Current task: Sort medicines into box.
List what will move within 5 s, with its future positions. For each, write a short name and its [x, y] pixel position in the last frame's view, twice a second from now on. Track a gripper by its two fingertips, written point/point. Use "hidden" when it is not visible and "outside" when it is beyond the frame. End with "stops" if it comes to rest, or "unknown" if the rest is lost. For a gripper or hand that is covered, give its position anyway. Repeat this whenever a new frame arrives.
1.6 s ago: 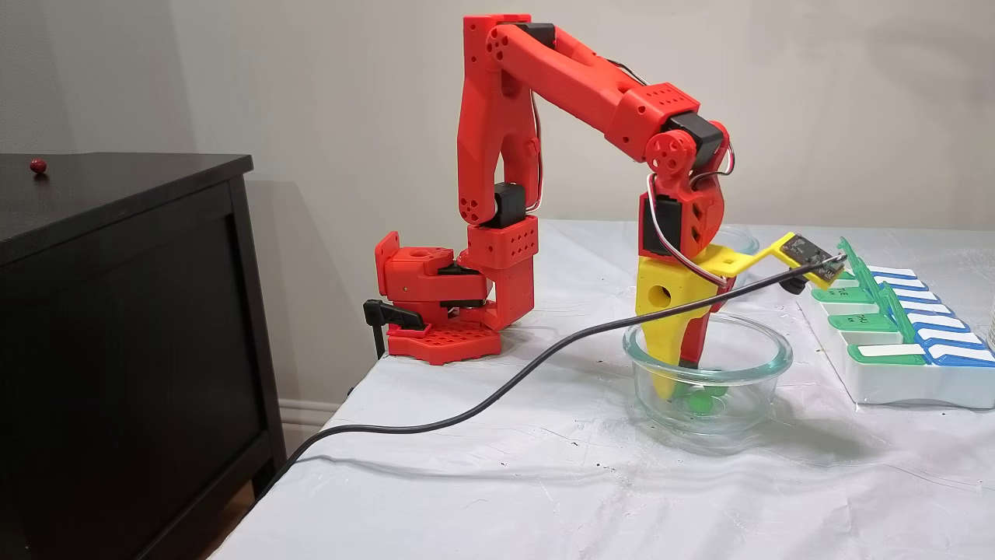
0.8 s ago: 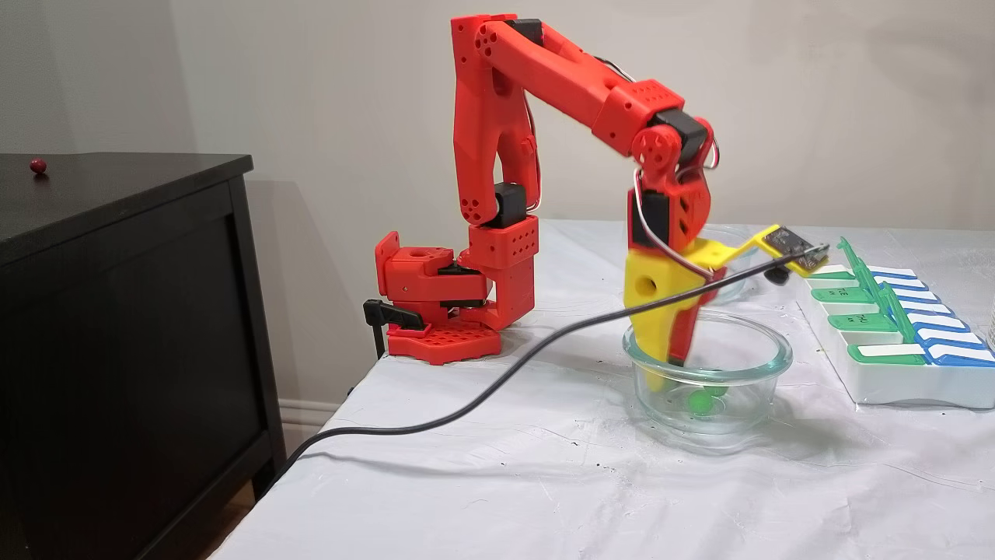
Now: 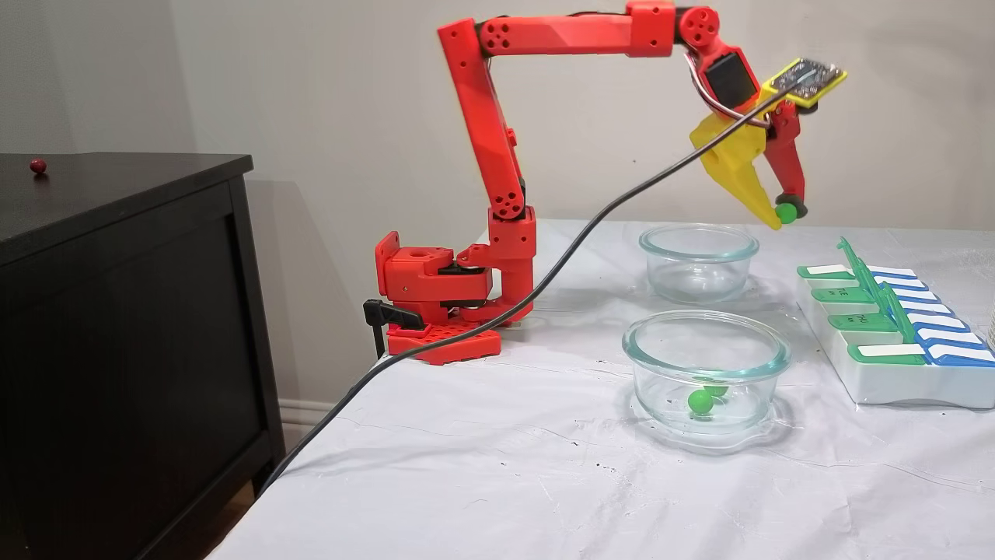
green ball: [787, 212] [813, 244] [829, 263] hidden hidden hidden hidden hidden hidden hidden hidden
yellow and red gripper: [776, 229]/[802, 212] [802, 259]/[829, 243] [816, 279]/[849, 259] [799, 290]/[839, 266] [763, 307]/[803, 293] [727, 324]/[766, 320] [705, 340]/[746, 341] [704, 353]/[749, 353] [703, 366]/[752, 365] [700, 374]/[748, 371] [696, 380]/[742, 375]

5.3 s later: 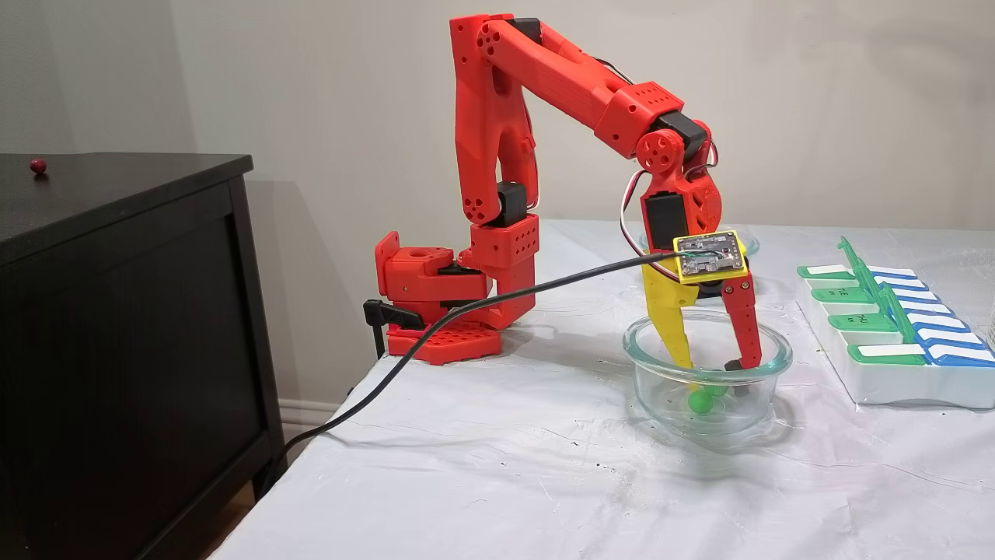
green ball: [715, 386] [717, 382] [719, 342] [762, 257] [808, 257] [832, 268] [833, 281] [829, 294] [832, 293] [834, 293] hidden
yellow and red gripper: [693, 384]/[738, 378] [702, 387]/[737, 375] [706, 352]/[738, 339] [752, 273]/[780, 254] [801, 272]/[827, 253] [826, 285]/[852, 265] [828, 298]/[853, 278] [824, 310]/[849, 292] [827, 309]/[852, 291] [830, 308]/[855, 290] [817, 303]/[845, 285]

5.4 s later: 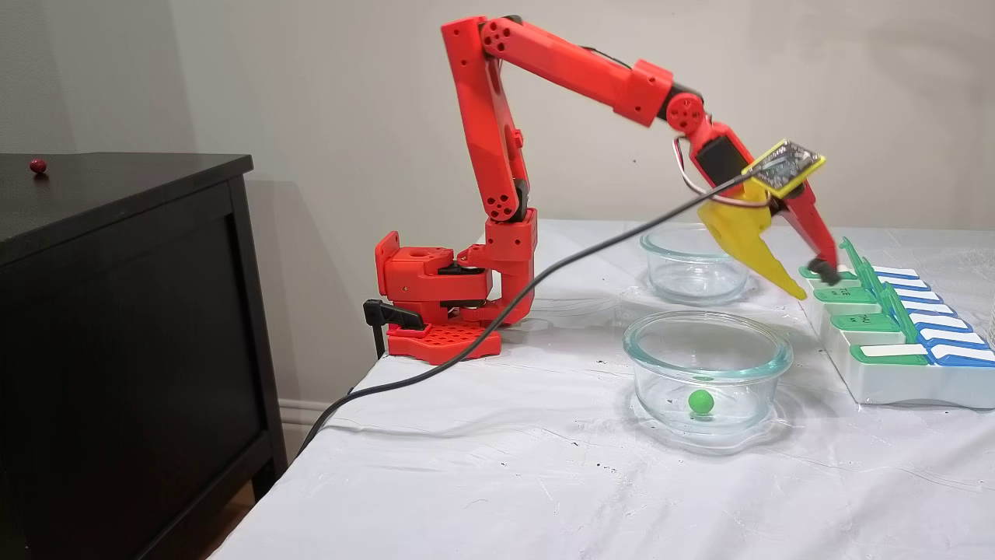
green ball: [701, 401] [701, 401] [701, 401] [701, 401] [701, 401] [701, 401] [700, 402] [697, 402] [723, 359] [803, 292] [867, 300]
yellow and red gripper: [804, 297]/[835, 280] [723, 294]/[739, 290] [669, 348]/[695, 345] [668, 372]/[716, 362] [673, 395]/[725, 378] [683, 411]/[730, 398] [687, 417]/[724, 408] [684, 416]/[716, 408] [711, 375]/[741, 365] [794, 310]/[822, 294] [860, 317]/[887, 300]

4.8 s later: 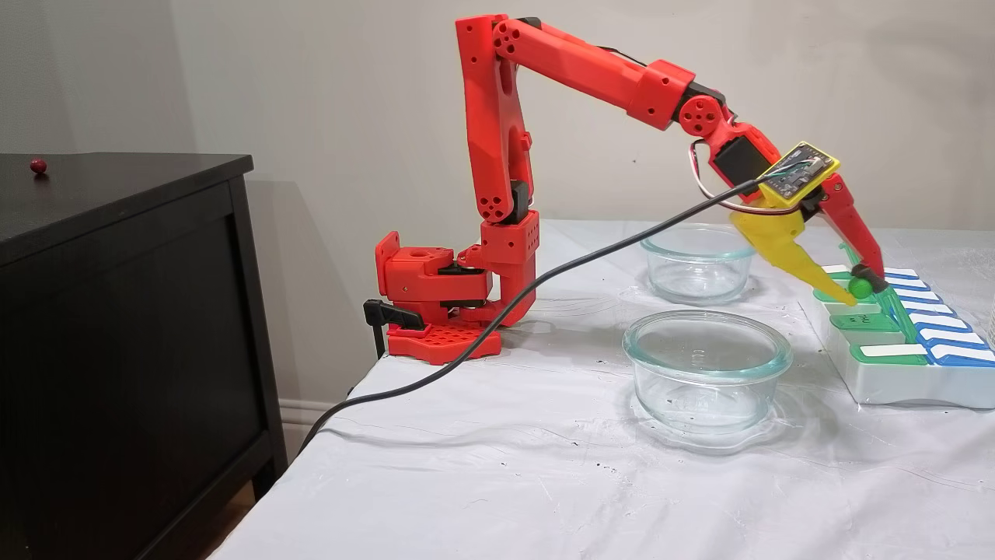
green ball: [860, 288] [877, 319] hidden hidden hidden hidden hidden hidden hidden hidden hidden
green pill box lid: [852, 258] [852, 258] [852, 258] [852, 258] [852, 258] [849, 261] [847, 263] [845, 266] [840, 273] [834, 280] [833, 282]
yellow and red gripper: [854, 305]/[880, 288] [871, 334]/[899, 317] [864, 339]/[911, 313] [875, 247]/[886, 238] [869, 157]/[877, 148] [853, 211]/[862, 202] [843, 243]/[855, 236] [841, 249]/[853, 243] [833, 261]/[846, 256] [826, 273]/[838, 268] [861, 263]/[872, 256]

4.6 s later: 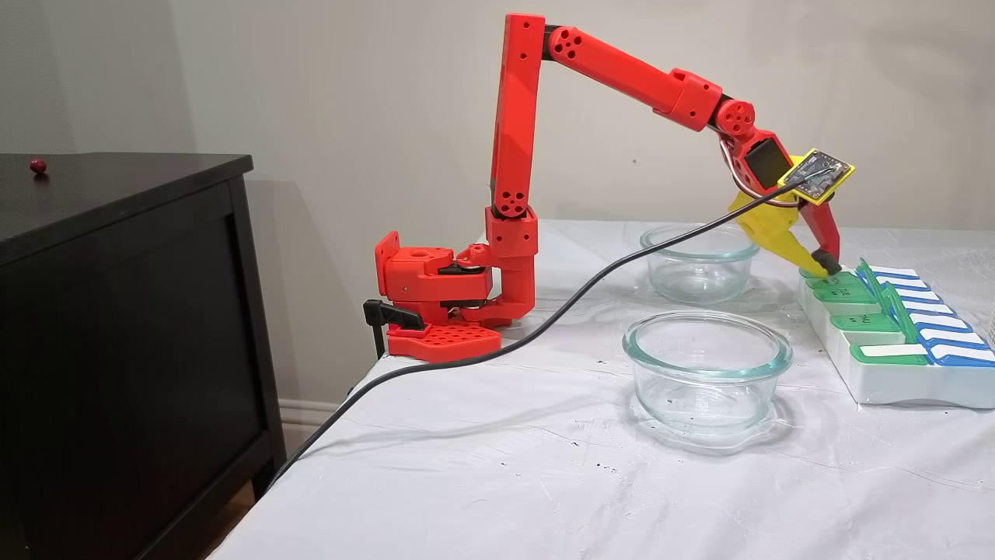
green pill box lid: [872, 283] [872, 283] [872, 283] [855, 300] stops
yellow and red gripper: [824, 275]/[836, 271] [870, 259]/[881, 252] [894, 266]/[906, 257] [857, 285]/[869, 278] [843, 286]/[855, 282] [854, 299]/[868, 296] [855, 308]/[869, 303] [851, 312]/[863, 304] [853, 299]/[863, 289] [882, 248]/[896, 238] [911, 265]/[924, 255]

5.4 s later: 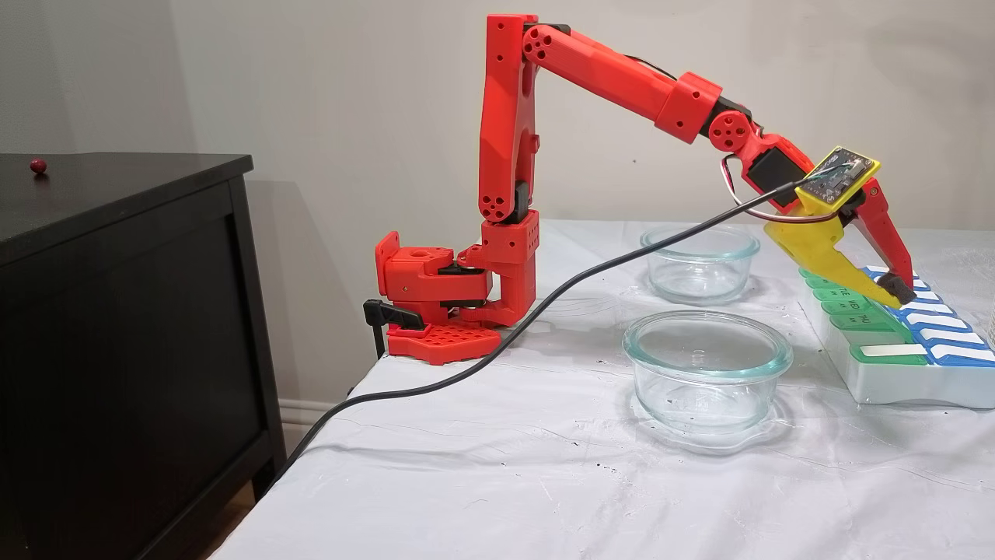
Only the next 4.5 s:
green pill box lid: [889, 317] [875, 333] stops
yellow and red gripper: [897, 306]/[911, 297] [871, 324]/[885, 317] [872, 328]/[886, 322] [872, 331]/[886, 325] [872, 331]/[885, 324] [872, 331]/[885, 324] [876, 331]/[889, 325] [874, 331]/[887, 324] [855, 334]/[869, 327] [783, 353]/[801, 344]

